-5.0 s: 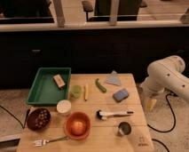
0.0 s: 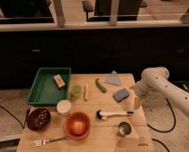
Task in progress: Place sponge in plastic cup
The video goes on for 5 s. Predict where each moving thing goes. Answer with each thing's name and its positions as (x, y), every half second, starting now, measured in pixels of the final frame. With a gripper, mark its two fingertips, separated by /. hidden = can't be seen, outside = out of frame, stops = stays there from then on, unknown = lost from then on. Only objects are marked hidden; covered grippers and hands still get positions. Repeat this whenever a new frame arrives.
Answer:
robot's right gripper: (135, 108)/(130, 90) (134, 108)/(129, 90) (133, 107)/(128, 90) (132, 107)/(127, 90) (131, 107)/(125, 90) (131, 107)/(125, 91) (131, 107)/(124, 91) (131, 108)/(124, 92) (131, 108)/(124, 92) (131, 107)/(123, 92) (131, 106)/(120, 91)

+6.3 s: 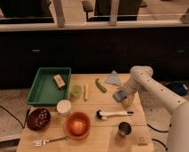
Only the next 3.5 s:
robot's right gripper: (128, 105)/(118, 91) (125, 101)/(121, 96) (124, 99)/(123, 98) (126, 98)/(125, 97) (127, 97)/(126, 96) (128, 96)/(127, 95) (126, 95)/(126, 94) (126, 94)/(124, 92)

